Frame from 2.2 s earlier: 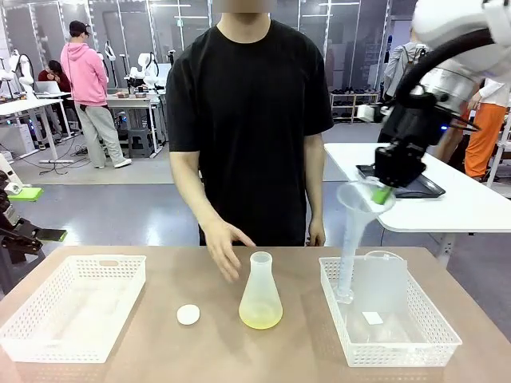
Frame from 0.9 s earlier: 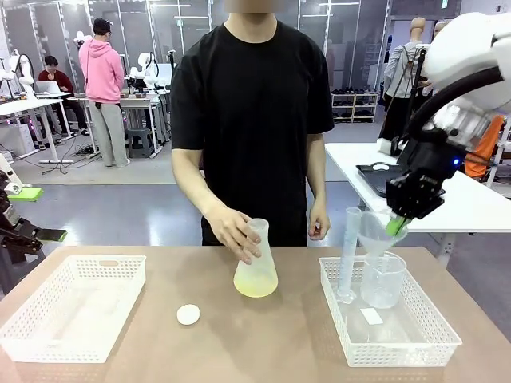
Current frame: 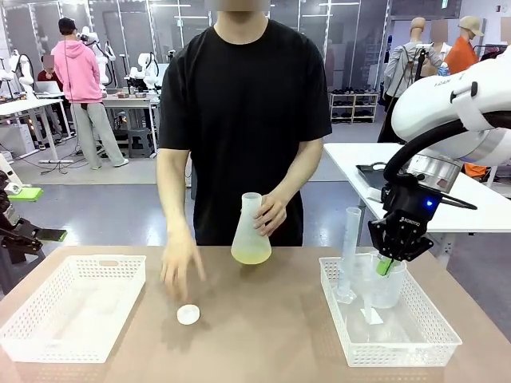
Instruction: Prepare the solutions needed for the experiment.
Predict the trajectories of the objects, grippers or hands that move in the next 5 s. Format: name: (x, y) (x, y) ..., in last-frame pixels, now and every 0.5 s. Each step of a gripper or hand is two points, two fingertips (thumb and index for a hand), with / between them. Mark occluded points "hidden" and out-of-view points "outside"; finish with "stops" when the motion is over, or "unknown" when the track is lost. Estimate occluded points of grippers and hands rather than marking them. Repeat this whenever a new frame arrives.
conical flask with yellow liquid: (252, 231) (256, 227) (250, 223) (246, 222) (247, 222) (248, 225) (249, 227) (241, 243) (225, 294) stops
white screw cap: (188, 314) (241, 209) (249, 191) (244, 190) (244, 190) (244, 192) (244, 195) (236, 208) (224, 259) stops
translucent plastic funnel: (367, 284) (379, 316) (382, 320) (382, 314) stops
hand on the left: (204, 279)/(184, 298) (242, 198)/(242, 213) (249, 185)/(247, 193) (240, 184)/(236, 193) (241, 185)/(234, 194) (243, 186)/(237, 196) (244, 187)/(239, 199) (237, 200)/(232, 211) (229, 247)/(226, 262) (227, 230)/(220, 236) (188, 238)/(183, 243)
hand on the right: (260, 199)/(255, 215) (262, 197)/(258, 214) (257, 194)/(251, 209) (252, 191)/(244, 207) (255, 188)/(247, 206) (255, 192)/(254, 208) (255, 196)/(261, 210) (271, 211)/(273, 222) (307, 234)/(310, 237) (306, 235)/(307, 239) (296, 235)/(298, 239)
robot's right gripper: (383, 276)/(380, 275) (395, 277)/(376, 271) (398, 281)/(373, 273) (398, 281)/(373, 273) (397, 279)/(372, 271) (390, 235)/(367, 219) (385, 215)/(371, 190) (378, 220)/(371, 184) (388, 223)/(380, 176) stops

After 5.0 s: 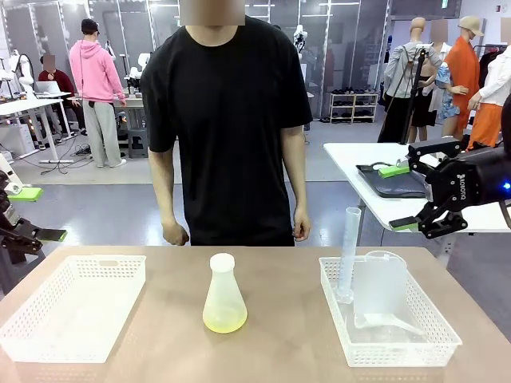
translucent plastic funnel: (382, 313) (382, 313) (382, 313) (382, 313) (385, 300) (389, 285) (384, 200) (388, 171) (399, 178) stops
white perforated basket: (386, 312) (386, 312) (386, 312) (386, 312) (388, 297) (390, 278) (384, 199) (386, 168) (397, 174) stops
plastic graduated cylinder: (348, 256) (348, 256) (348, 256) (348, 256) (351, 243) (354, 226) (358, 168) (364, 144) (378, 149) stops
clear plastic beaker: (382, 279) (382, 279) (382, 279) (382, 279) (385, 267) (389, 251) (382, 184) (384, 156) (396, 164) stops
hand on the left: (188, 238)/(183, 243) (196, 242)/(190, 250) (241, 232)/(238, 239) (329, 256)/(335, 272) (364, 273)/(372, 289) (384, 285)/(393, 298) (388, 202)/(393, 209) (391, 165)/(397, 174) (402, 169)/(407, 178) stops
hand on the right: (296, 235)/(298, 239) (296, 227)/(298, 231) (312, 218)/(309, 222) (325, 220)/(319, 226) (344, 224)/(345, 231) (365, 227)/(374, 235) (361, 168)/(369, 175) (364, 146)/(373, 152) (380, 151)/(387, 156) stops
robot's left gripper: (41, 198)/(64, 234) (41, 198)/(64, 234) (55, 185)/(78, 217) (117, 158)/(136, 166) (133, 166)/(148, 167) (137, 166)/(153, 162) (167, 206)/(183, 178) (168, 213)/(185, 184) (198, 232)/(216, 210) (202, 239)/(223, 219) (197, 256)/(222, 236)

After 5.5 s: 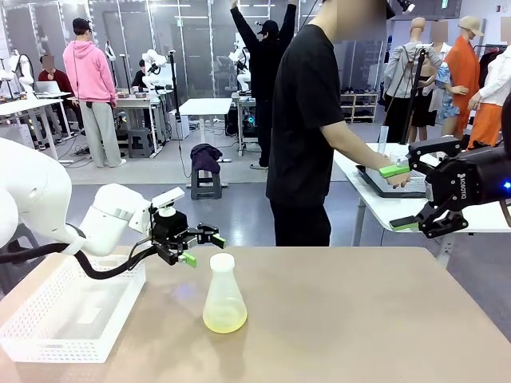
conical flask with yellow liquid: (224, 296) (224, 296) (224, 296) (224, 296) (224, 296) (224, 296) (224, 296) (224, 296) (223, 296) (216, 289) (167, 270)
white screw cap: (222, 262) (222, 262) (222, 262) (222, 262) (222, 262) (222, 262) (223, 262) (222, 263) (220, 260) (213, 252) (160, 234)
hand on the left: (405, 173)/(410, 180) (399, 114)/(400, 115) (392, 54)/(390, 50) (389, 39)/(386, 32) (388, 47)/(387, 39) (396, 96)/(397, 94) (403, 145)/(408, 149) (406, 175)/(413, 182) stops
robot's left gripper: (198, 265)/(224, 247) (199, 273)/(226, 256) (198, 273)/(225, 255) (200, 276)/(228, 259) (212, 283)/(240, 266) (216, 285)/(245, 268) (225, 289)/(249, 276) (234, 288)/(243, 282) (234, 284)/(241, 280) (226, 276)/(234, 272) (172, 235)/(181, 231)

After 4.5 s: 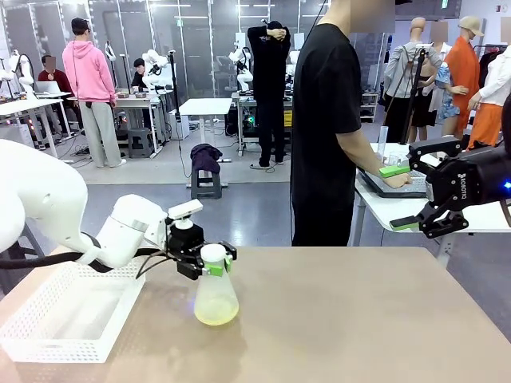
conical flask with yellow liquid: (216, 289) (167, 270) (118, 252) (81, 243) (90, 271) (96, 286) (96, 289) stops
white screw cap: (213, 252) (160, 234) (107, 215) (66, 206) (80, 234) (87, 250) (87, 254) stops
robot's left gripper: (226, 276)/(234, 272) (172, 235)/(181, 231) (104, 208)/(113, 202) (83, 225)/(92, 220) (97, 253)/(104, 249) (104, 269)/(112, 264) (98, 275)/(114, 264) (78, 283)/(109, 263) (73, 282)/(102, 261) stops

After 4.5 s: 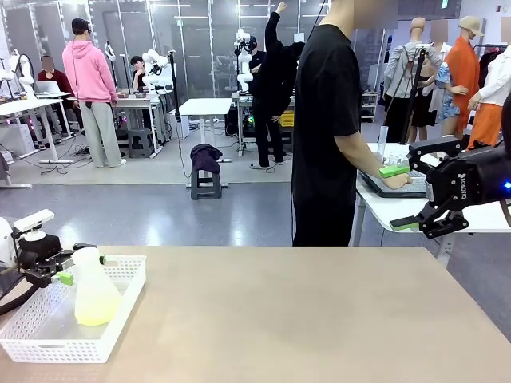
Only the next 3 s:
robot's left gripper: (73, 282)/(103, 261) (73, 282)/(102, 261) (29, 282)/(60, 262) outside/(24, 261) outside/(13, 241) outside/(15, 234) outside/(16, 235)

